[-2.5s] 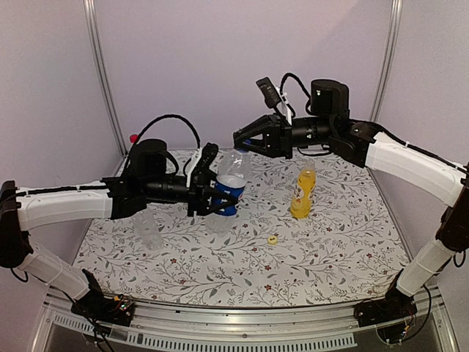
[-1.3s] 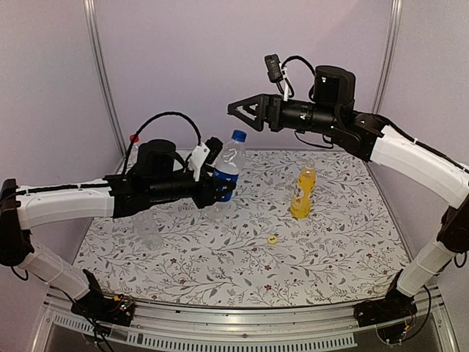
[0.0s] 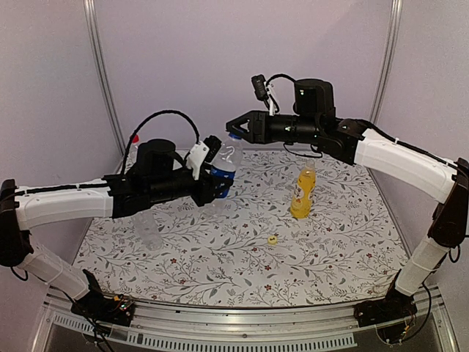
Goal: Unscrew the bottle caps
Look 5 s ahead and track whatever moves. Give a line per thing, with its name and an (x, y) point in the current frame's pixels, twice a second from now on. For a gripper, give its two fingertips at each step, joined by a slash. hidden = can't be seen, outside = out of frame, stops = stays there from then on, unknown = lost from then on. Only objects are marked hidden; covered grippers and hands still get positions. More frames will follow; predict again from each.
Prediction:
clear bottle with blue label: (223, 176) (222, 177) (225, 186) (226, 184) (222, 173) (218, 171) (218, 172) (218, 172) (219, 173) (224, 179) (226, 181)
blue bottle cap: (235, 133) (235, 134) (241, 142) (241, 139) (235, 129) (232, 128) (232, 128) (233, 129) (234, 130) (241, 134) (243, 136)
robot's left gripper: (223, 173)/(232, 182) (223, 174)/(231, 183) (230, 186)/(233, 196) (233, 184)/(234, 193) (224, 172)/(232, 181) (218, 169)/(227, 178) (218, 169)/(227, 178) (218, 169)/(227, 178) (219, 170)/(228, 179) (232, 188)/(235, 199) (230, 178)/(235, 188)
robot's right gripper: (227, 127)/(233, 127) (227, 128)/(233, 128) (234, 140)/(233, 136) (243, 149)/(235, 134) (237, 111)/(249, 110) (221, 126)/(232, 126) (221, 127)/(230, 127) (222, 125)/(229, 125) (225, 125)/(229, 125) (238, 143)/(235, 137) (248, 145)/(242, 130)

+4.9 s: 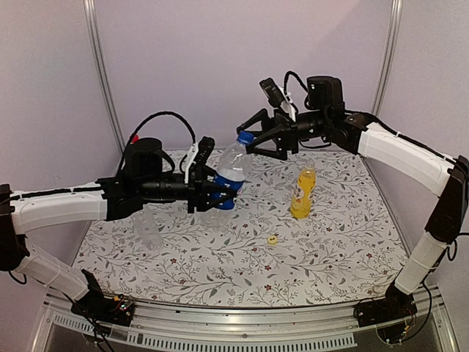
clear bottle with blue label: (228, 184) (222, 174) (218, 172) (217, 171) (217, 174) (220, 185) (225, 186) (228, 166) stops
blue bottle cap: (245, 137) (238, 131) (234, 130) (232, 129) (231, 130) (233, 139) (235, 137) (233, 119) (227, 121) stops
robot's left gripper: (233, 183)/(235, 193) (223, 173)/(231, 181) (218, 170)/(227, 178) (217, 169)/(226, 178) (216, 169)/(225, 177) (231, 189)/(230, 202) (232, 184)/(231, 198) (232, 159)/(239, 169) (228, 163)/(235, 173) stops
robot's right gripper: (248, 148)/(239, 132) (235, 107)/(246, 106) (221, 121)/(232, 122) (223, 123)/(231, 123) (224, 124)/(228, 124) (229, 141)/(227, 135) (233, 140)/(229, 122) (236, 95)/(252, 92) (217, 114)/(233, 108) (215, 121)/(224, 116) (214, 121)/(225, 116)

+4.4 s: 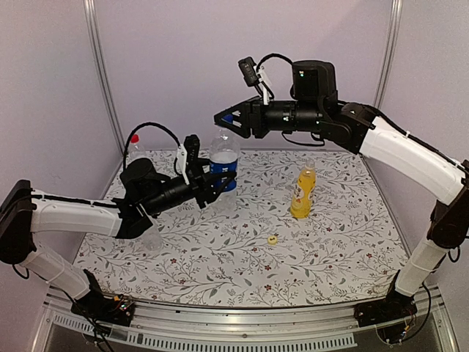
clear bottle with blue label: (224, 167) (225, 167) (225, 167) (226, 170) (232, 184) (235, 183) (233, 175) (231, 169) (233, 173) (234, 177) (236, 183)
blue bottle cap: (227, 120) (228, 120) (228, 120) (229, 123) (237, 137) (243, 136) (241, 129) (240, 124) (242, 127) (244, 131) (247, 135)
robot's left gripper: (228, 163)/(235, 173) (228, 164)/(235, 174) (228, 164)/(236, 174) (228, 165)/(236, 175) (241, 183)/(241, 198) (242, 177)/(244, 189) (236, 168)/(243, 177) (232, 166)/(240, 175) (231, 166)/(240, 174) (233, 166)/(241, 175) (243, 179)/(242, 192)
robot's right gripper: (215, 119)/(225, 114) (214, 121)/(225, 116) (215, 120)/(224, 115) (217, 118)/(223, 115) (233, 141)/(231, 133) (241, 147)/(235, 125) (239, 105)/(256, 97) (231, 110)/(250, 108) (228, 119)/(239, 118) (230, 120)/(235, 119) (239, 136)/(238, 129)

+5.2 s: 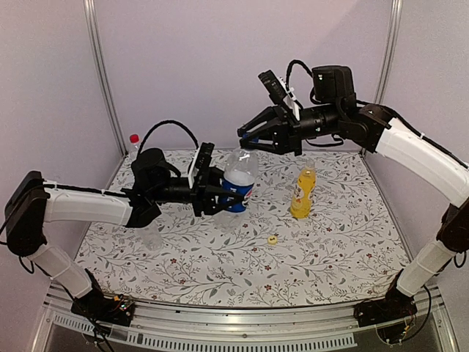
clear bottle with blue label: (237, 187) (233, 175) (229, 163) (228, 162) (228, 162) (228, 162) (232, 170) (237, 180) (232, 169) (227, 164) (226, 164)
blue bottle cap: (250, 139) (243, 127) (237, 116) (235, 115) (235, 115) (236, 116) (239, 122) (245, 132) (239, 122) (232, 118) (232, 118)
robot's left gripper: (244, 184)/(243, 197) (239, 170)/(242, 180) (231, 161)/(239, 169) (229, 159)/(238, 168) (229, 160)/(238, 168) (229, 160)/(238, 168) (240, 172)/(243, 183) (243, 178)/(243, 190) (237, 167)/(241, 177) (229, 161)/(237, 171) (228, 162)/(236, 171)
robot's right gripper: (242, 141)/(240, 134) (239, 134)/(244, 118) (240, 103)/(258, 101) (229, 110)/(245, 109) (228, 112)/(239, 111) (229, 113)/(235, 112) (239, 124)/(239, 119) (246, 135)/(241, 124) (243, 120)/(246, 108) (231, 99)/(247, 97) (219, 113)/(234, 111)

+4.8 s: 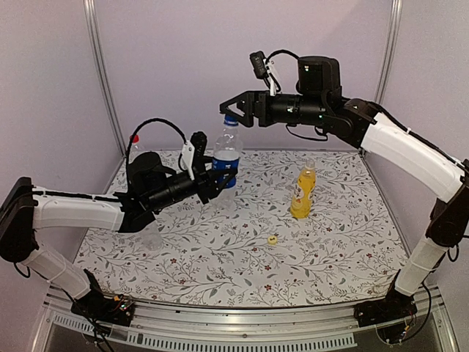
clear bottle with blue label: (226, 164) (226, 164) (227, 167) (231, 179) (236, 187) (235, 182) (231, 171) (225, 165) stops
blue bottle cap: (232, 118) (232, 119) (232, 121) (241, 131) (248, 141) (247, 134) (242, 123) (236, 118) (235, 118) (237, 117) (251, 115)
robot's left gripper: (228, 161)/(236, 170) (228, 162)/(236, 171) (228, 163)/(236, 172) (238, 176)/(240, 190) (242, 188)/(240, 202) (241, 180)/(241, 193) (233, 168)/(238, 178) (227, 163)/(235, 172) stops
robot's right gripper: (221, 108)/(236, 106) (220, 115)/(231, 113) (222, 116)/(228, 114) (234, 133)/(233, 125) (246, 142)/(240, 134) (244, 135)/(238, 120) (236, 105)/(248, 101) (226, 111)/(241, 111) (226, 116)/(235, 116) (228, 116)/(232, 116) (247, 106)/(250, 104)

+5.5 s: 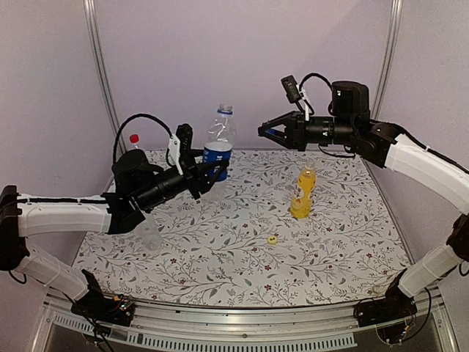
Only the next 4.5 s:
clear bottle with blue label: (218, 155) (206, 147) (201, 142) (202, 142) (202, 142) (203, 144) (208, 149) (216, 157) (220, 162) (221, 163)
blue bottle cap: (269, 132) (263, 191) (254, 234) (253, 240) stops
robot's left gripper: (219, 153)/(227, 161) (201, 138)/(212, 145) (201, 139)/(212, 146) (201, 139)/(212, 147) (201, 139)/(213, 147) (201, 139)/(213, 147) (209, 146)/(220, 156) (219, 154)/(229, 166) (221, 157)/(232, 170) (222, 157)/(233, 171)
robot's right gripper: (260, 131)/(263, 128) (260, 202)/(264, 197) (248, 235)/(252, 230) (248, 241)/(252, 236) (246, 240)/(251, 233) (246, 240)/(255, 229) (242, 178)/(261, 160) (235, 106)/(255, 97) (226, 127)/(236, 121) (228, 125)/(234, 122)

